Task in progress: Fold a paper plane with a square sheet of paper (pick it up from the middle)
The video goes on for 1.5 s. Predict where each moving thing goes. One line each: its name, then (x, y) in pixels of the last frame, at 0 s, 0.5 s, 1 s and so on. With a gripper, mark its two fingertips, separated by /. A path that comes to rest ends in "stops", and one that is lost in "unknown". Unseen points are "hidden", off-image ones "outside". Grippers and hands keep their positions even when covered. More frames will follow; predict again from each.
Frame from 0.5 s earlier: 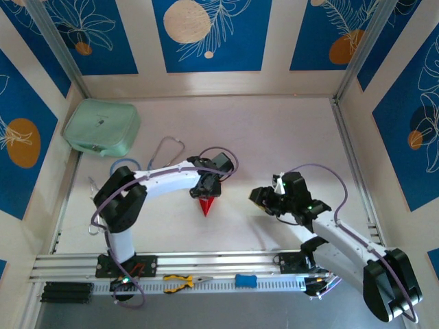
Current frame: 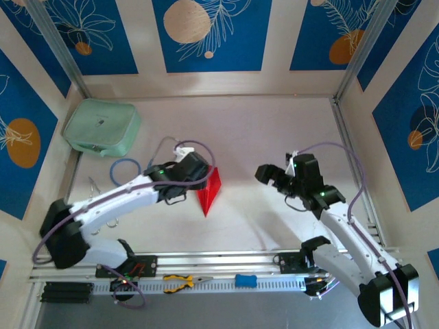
robot's left gripper: (180, 175)/(200, 175) (119, 162)/(145, 160) (129, 159)/(153, 160) (125, 158)/(149, 158)
robot's right gripper: (259, 173)/(276, 182) (278, 168)/(301, 169) (273, 158)/(295, 155) (277, 154)/(298, 152)

